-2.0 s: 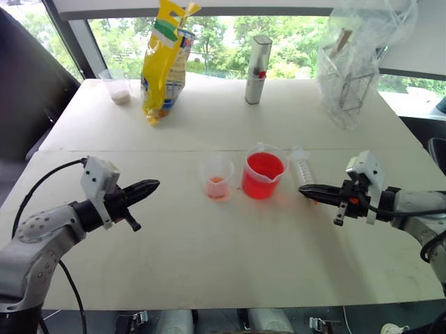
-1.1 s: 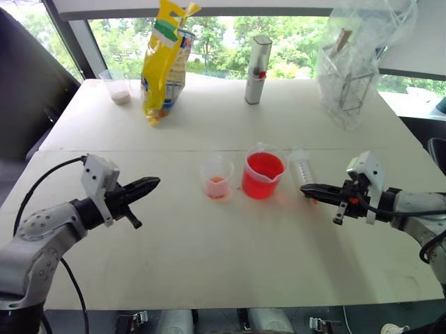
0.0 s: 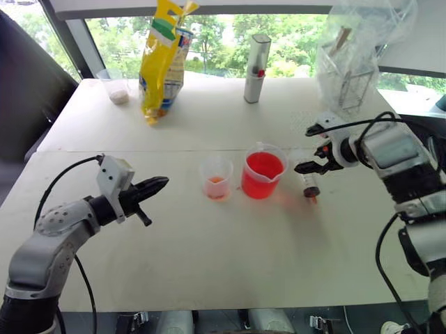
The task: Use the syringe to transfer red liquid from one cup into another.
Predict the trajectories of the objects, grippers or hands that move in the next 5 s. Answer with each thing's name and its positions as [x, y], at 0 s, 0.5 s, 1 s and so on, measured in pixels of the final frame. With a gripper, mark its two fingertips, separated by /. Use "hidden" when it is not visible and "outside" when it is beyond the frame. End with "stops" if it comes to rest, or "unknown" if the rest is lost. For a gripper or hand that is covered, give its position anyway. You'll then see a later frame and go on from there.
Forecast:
clear plastic syringe: [305, 173] [305, 173] [312, 164] [325, 50] [262, 120] [257, 128] [254, 130] [254, 131] [259, 130] stops
left gripper: [169, 180]/[167, 177] [168, 181]/[165, 179] [169, 176]/[166, 175] [167, 149]/[165, 147] [214, 104]/[211, 100] [247, 94]/[242, 87] [261, 102]/[252, 83] [266, 98]/[263, 94] [271, 93]/[268, 89] [272, 90]/[269, 86] [272, 87]/[270, 83]
right gripper: [294, 169]/[314, 153] [293, 180]/[306, 167] [302, 168]/[314, 159] [307, 57]/[332, 53] [247, 128]/[269, 122] [243, 135]/[264, 128] [240, 137]/[261, 129] [240, 138]/[261, 131] [245, 136]/[265, 129] [247, 138]/[267, 132] [247, 138]/[268, 132]

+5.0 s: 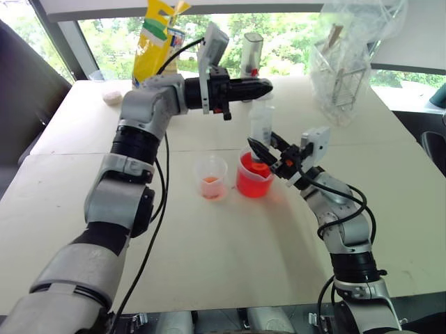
clear plastic syringe: [261, 128] [261, 128] [247, 137] [228, 126] [209, 114] [202, 126] [203, 131] [202, 137] [200, 144] [203, 135] [212, 114]
left gripper: [272, 87]/[270, 83] [273, 86]/[270, 83] [280, 52]/[263, 29] [235, 56]/[216, 34] [189, 59]/[170, 39] [187, 68]/[172, 54] [198, 82]/[190, 75] [204, 95]/[201, 91] [202, 106]/[199, 102] [197, 112]/[190, 105] [184, 125]/[167, 107]
right gripper: [247, 138]/[268, 132] [247, 138]/[268, 132] [236, 149]/[254, 140] [216, 141]/[235, 130] [196, 132]/[216, 120] [190, 141]/[209, 130] [192, 145]/[209, 133] [191, 149]/[209, 138] [188, 152]/[206, 140] [191, 143]/[209, 131] [198, 124]/[219, 113]

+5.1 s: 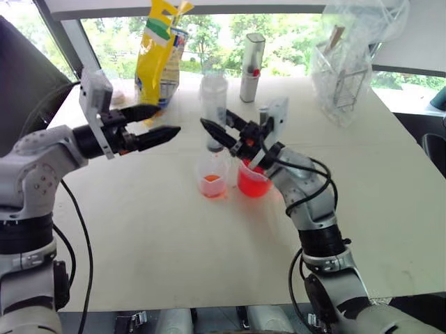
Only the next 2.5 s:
clear plastic syringe: [214, 108] [264, 96] [262, 117] [290, 96] [305, 153] [300, 175]
left gripper: [180, 128]/[160, 108] [205, 125]/[186, 104] [222, 115]/[205, 93] [209, 133]/[190, 113] [200, 149]/[181, 128] [194, 180]/[176, 157]
right gripper: [200, 119]/[222, 109] [248, 105]/[271, 97] [248, 124]/[270, 118] [273, 102]/[296, 98] [292, 155]/[307, 151] [284, 180]/[302, 170]

